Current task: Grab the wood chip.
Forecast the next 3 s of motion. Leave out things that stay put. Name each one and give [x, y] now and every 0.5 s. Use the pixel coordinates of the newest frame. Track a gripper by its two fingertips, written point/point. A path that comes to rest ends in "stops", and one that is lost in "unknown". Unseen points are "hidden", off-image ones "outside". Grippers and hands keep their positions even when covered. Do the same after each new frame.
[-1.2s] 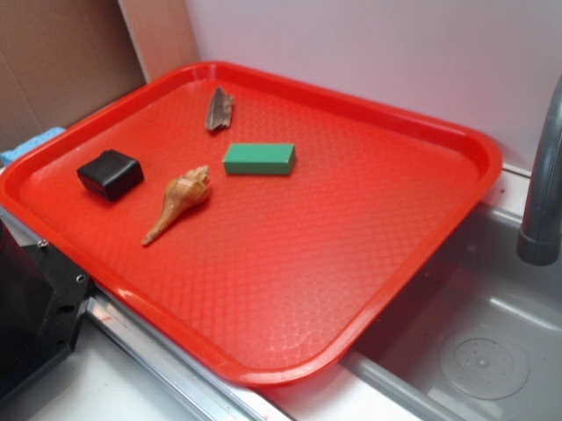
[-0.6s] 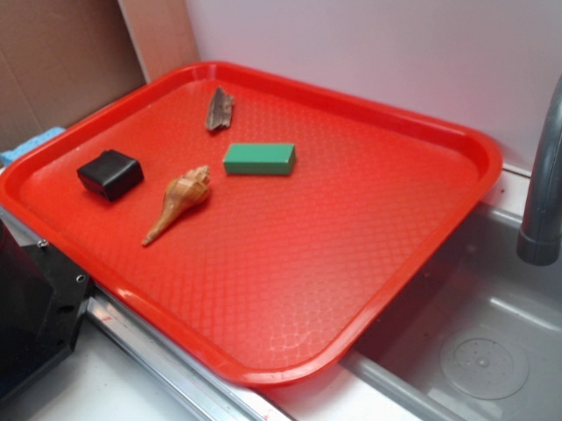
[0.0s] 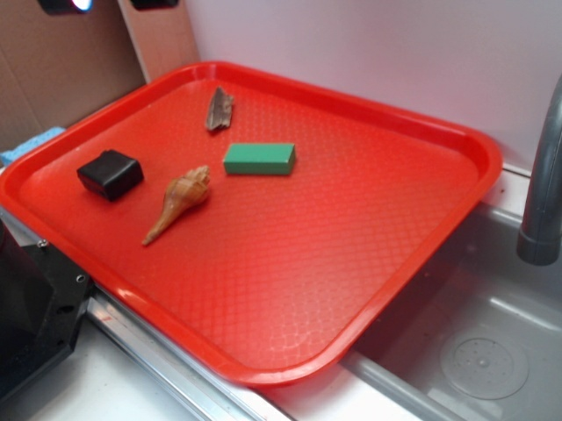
brown wood chip: [220, 110] [220, 110] [221, 109] [222, 108] [219, 108] [208, 98] [203, 69]
robot gripper: [85, 11]/[138, 7] [128, 40]/[178, 35] [160, 67]/[201, 62] [192, 94]/[224, 90] [207, 110]/[233, 107] [196, 98]/[220, 97] [191, 68]/[215, 68]

